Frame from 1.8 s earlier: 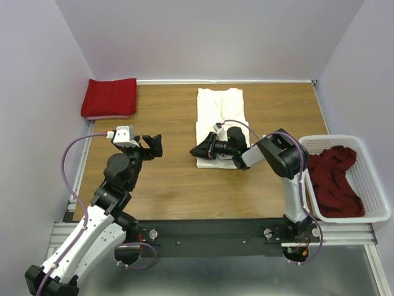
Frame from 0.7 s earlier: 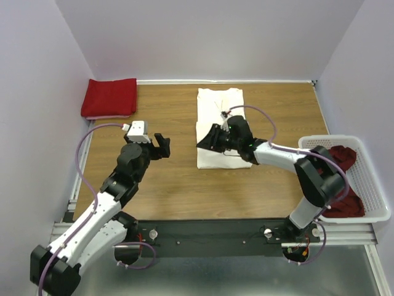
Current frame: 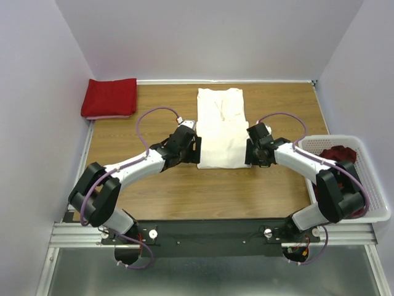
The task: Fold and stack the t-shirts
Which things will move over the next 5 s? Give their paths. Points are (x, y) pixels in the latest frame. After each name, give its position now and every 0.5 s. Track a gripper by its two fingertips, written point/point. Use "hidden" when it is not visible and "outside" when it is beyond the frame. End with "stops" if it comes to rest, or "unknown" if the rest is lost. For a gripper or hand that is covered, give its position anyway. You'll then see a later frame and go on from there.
white t-shirt: (222, 128) (222, 128) (221, 127) (221, 127) (221, 128) (213, 155) (208, 164) (208, 151) (205, 144) (202, 137) (200, 133)
robot's left gripper: (183, 155)/(199, 157) (186, 157)/(201, 160) (190, 160)/(204, 162) (195, 162)/(204, 164) (202, 163)/(202, 163) (191, 210)/(191, 210) (188, 183)/(188, 183) (184, 153)/(184, 153) (179, 141)/(179, 141) (178, 129)/(178, 129) (175, 125)/(175, 125)
robot's right gripper: (248, 162)/(258, 163) (246, 165)/(254, 165) (247, 163)/(247, 163) (246, 163)/(246, 163) (245, 164)/(245, 164) (239, 204)/(239, 204) (241, 173)/(241, 173) (235, 137)/(235, 137) (227, 124)/(227, 124) (226, 114)/(226, 114) (220, 111)/(220, 111)

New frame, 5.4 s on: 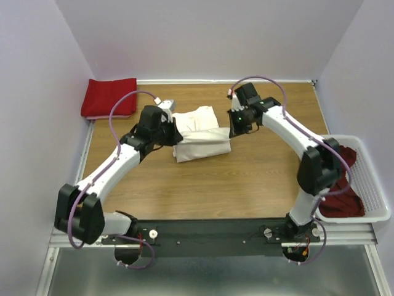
white t-shirt: (199, 134) (202, 143) (204, 152) (205, 159) (203, 159) (200, 158) (200, 157) (200, 157) (199, 154) stops
robot's left gripper: (182, 138)/(182, 138) (193, 192)/(193, 192) (197, 200)/(197, 200) (178, 157)/(178, 157) (173, 155)/(173, 155) (170, 146)/(172, 145) (167, 137)/(175, 136) (177, 143)/(177, 143) (171, 130)/(171, 130) (180, 133)/(181, 133) (183, 169)/(184, 168)
robot's right gripper: (230, 136)/(230, 136) (244, 178)/(244, 178) (249, 175)/(249, 175) (225, 130)/(225, 130) (214, 134)/(214, 134) (214, 133)/(216, 132) (216, 128)/(221, 127) (198, 135)/(201, 135) (207, 126)/(209, 127) (211, 131)/(212, 133) (214, 163)/(215, 167)

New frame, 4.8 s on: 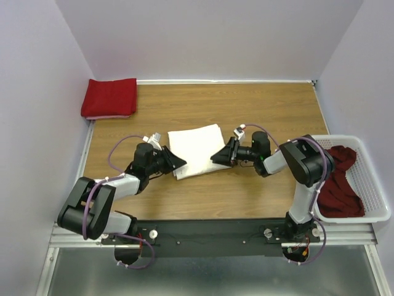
robot's left gripper: (184, 163)/(186, 162) (177, 162)/(177, 162) (178, 128)/(179, 127) (173, 130)/(174, 129) (137, 106)/(149, 102) (121, 130)/(138, 126) (122, 133)/(139, 129) (124, 135)/(141, 130) (144, 146)/(158, 140) (163, 162)/(173, 154) (179, 161)/(187, 153)
robot's right gripper: (211, 158)/(213, 161) (217, 161)/(217, 165) (212, 141)/(213, 145) (218, 139)/(219, 143) (193, 149)/(199, 147) (183, 175)/(189, 170) (183, 182)/(188, 176) (184, 180)/(185, 179) (185, 178)/(185, 178) (185, 172)/(185, 172) (184, 171)/(184, 171)

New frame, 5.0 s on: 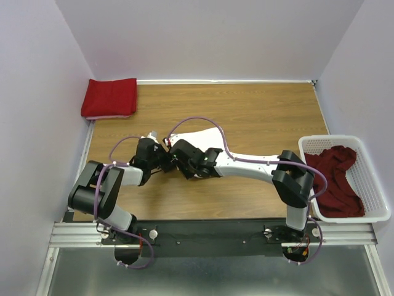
white t-shirt: (201, 154) (199, 148) (189, 135) (167, 118) (147, 104) (131, 93) (119, 89) (114, 91) stops
robot's left gripper: (179, 161)/(187, 153) (183, 152)/(183, 152) (173, 131)/(173, 131) (150, 109)/(150, 109) (128, 82)/(128, 82) (119, 72)/(119, 72) (98, 69)/(98, 69) (90, 77)/(90, 77) (87, 80)/(101, 81) (141, 64)/(159, 66) (77, 119)/(100, 114)
robot's right gripper: (184, 171)/(184, 171) (184, 173)/(185, 172) (199, 166)/(216, 156) (227, 160)/(246, 154) (233, 164)/(252, 159) (230, 153)/(249, 148) (231, 153)/(251, 147) (231, 154)/(250, 148) (230, 149)/(250, 143) (260, 128)/(282, 130) (300, 125)/(325, 134)

